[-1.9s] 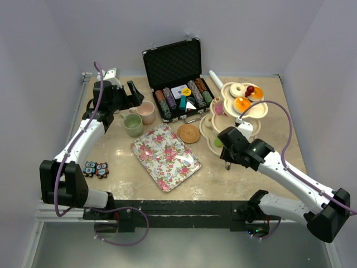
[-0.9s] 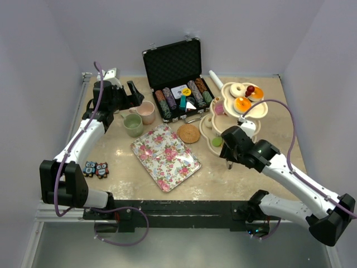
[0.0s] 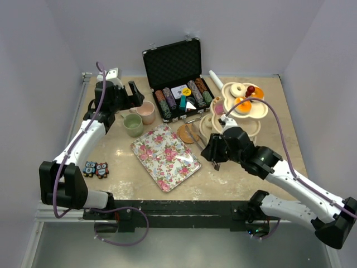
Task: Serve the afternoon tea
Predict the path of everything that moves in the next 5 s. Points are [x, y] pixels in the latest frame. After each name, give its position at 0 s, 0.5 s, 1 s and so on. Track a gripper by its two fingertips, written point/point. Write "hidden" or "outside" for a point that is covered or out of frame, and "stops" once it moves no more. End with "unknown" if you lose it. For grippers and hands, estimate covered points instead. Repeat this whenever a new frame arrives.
metal tongs: [201, 145] [148, 172] [132, 169] [127, 168] [119, 167] [119, 167] [119, 167] [117, 168] [112, 169] [108, 170] [108, 170]
floral tray: [166, 157] [166, 157] [166, 157] [166, 157] [166, 157] [166, 157] [166, 157] [159, 160] [148, 164] [143, 166] [143, 166]
red owl figure: [102, 170] [102, 170] [102, 170] [102, 170] [101, 171] [101, 171] [101, 171] [100, 173] [98, 176] [91, 181] [91, 181]
robot's left gripper: [126, 99]/[143, 96] [117, 94]/[136, 91] [116, 94]/[135, 91] [116, 94]/[135, 91] [116, 94]/[135, 91] [115, 93]/[134, 90] [115, 93]/[134, 90] [116, 93]/[135, 91] [116, 93]/[135, 91] [116, 93]/[135, 91] [124, 94]/[143, 94]
robot's right gripper: [202, 154]/[208, 153] [151, 179]/[156, 177] [132, 178]/[138, 175] [128, 179]/[136, 175] [120, 178]/[136, 169] [160, 149]/[176, 144] [177, 150]/[190, 146] [178, 152]/[188, 149] [158, 164]/[167, 159] [158, 160]/[173, 155] [176, 137]/[193, 133]

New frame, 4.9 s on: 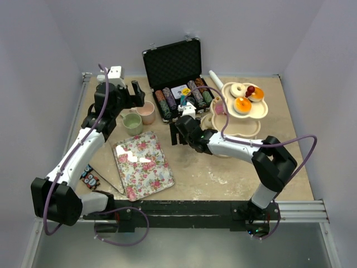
robot's left gripper: [124, 93]/[144, 93] [124, 97]/[144, 97] [124, 97]/[144, 97] [124, 97]/[144, 97] [124, 97]/[144, 97] [124, 97]/[144, 97] [125, 98]/[144, 98] [125, 98]/[144, 98] [125, 98]/[144, 98] [129, 99]/[148, 99] [141, 110]/[156, 112]
robot's right gripper: [173, 138]/[190, 134] [177, 136]/[194, 132] [181, 138]/[192, 135] [176, 151]/[188, 148] [177, 165]/[189, 162] [172, 153]/[190, 148] [176, 158]/[194, 153] [177, 163]/[196, 158] [177, 163]/[194, 160] [183, 170]/[201, 168] [185, 165]/[198, 166]

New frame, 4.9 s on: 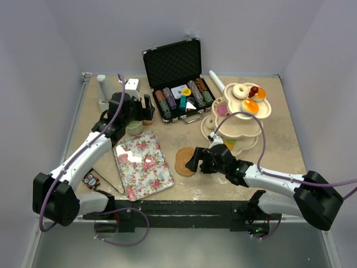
round woven coaster: [186, 166] [186, 166] [186, 166] [187, 166] [188, 166] [189, 166] [190, 164] [198, 158] [206, 155] [206, 158] [205, 161]
round woven coaster: [187, 157] [187, 157] [187, 157] [187, 157] [188, 157] [188, 157] [190, 156] [190, 156] [194, 157] hidden [195, 140]
robot's left gripper: [139, 107]/[154, 108] [165, 139]/[177, 143] [178, 155]/[187, 160] [174, 160]/[182, 164] [178, 163]/[181, 165] [179, 164]/[182, 165] [179, 165]/[182, 166] [174, 163]/[185, 169] [182, 160]/[193, 169] [185, 152]/[195, 158] [183, 146]/[194, 150]
robot's right gripper: [186, 165]/[199, 166] [187, 166]/[198, 167] [188, 166]/[199, 167] [187, 165]/[197, 166] [188, 165]/[197, 167] [194, 166]/[198, 167] [194, 164]/[195, 164] [202, 158]/[203, 158] [210, 157]/[211, 157] [212, 157]/[213, 157] [210, 161]/[211, 161]

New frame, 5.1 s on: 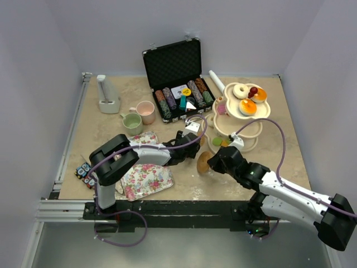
pink mug: [146, 112] [146, 112] [146, 112] [146, 112] [146, 112] [146, 112] [146, 112] [148, 111] [151, 112] [161, 110] [180, 123]
robot's left gripper: [183, 145]/[193, 149] [176, 146]/[190, 152] [169, 130]/[186, 138] [129, 109]/[148, 110] [132, 104]/[141, 104] [134, 106]/[141, 106] [137, 106]/[140, 106] [141, 106]/[141, 106] [140, 105]/[140, 105] [155, 105]/[155, 105] [174, 115]/[174, 115]
robot's right gripper: [209, 162]/[210, 162] [202, 160]/[214, 164] [199, 159]/[212, 163] [194, 159]/[207, 162] [193, 154]/[206, 156] [193, 154]/[206, 155] [193, 154]/[206, 156] [193, 155]/[206, 156] [195, 150]/[208, 152] [195, 146]/[208, 148] [195, 144]/[208, 146]

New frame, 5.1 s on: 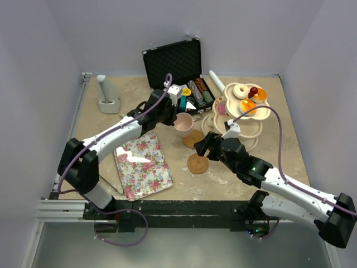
pink mug: [183, 125] [189, 133] [192, 134] stops
robot's left gripper: [176, 117]/[176, 117] [182, 126]/[182, 126] [188, 125]/[188, 125] [188, 126]/[188, 126] [189, 125]/[189, 125] [185, 121]/[192, 125] [176, 107]/[190, 113] [122, 108]/[132, 108] [118, 116]/[124, 115] [120, 119]/[125, 119] [122, 121]/[125, 121]

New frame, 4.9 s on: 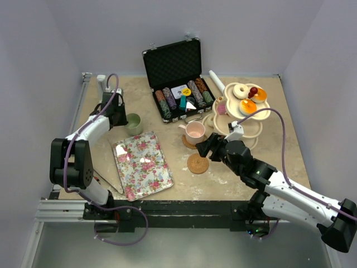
green mug: [133, 124] [133, 123] [129, 120] [140, 133] [158, 150] [176, 155] [190, 156] [193, 157] [195, 157] stops
robot's left gripper: [122, 122]/[125, 121] [125, 120]/[125, 120] [120, 118]/[120, 118] [131, 131]/[131, 131] [147, 150]/[147, 150] [166, 156]/[166, 156] [179, 154]/[180, 154] [184, 155]/[184, 155] stops
robot's right gripper: [196, 145]/[209, 146] [195, 144]/[208, 146] [196, 144]/[209, 146] [196, 142]/[209, 144] [195, 138]/[209, 140] [197, 136]/[210, 138] [199, 136]/[212, 137] [201, 135]/[214, 137] stops

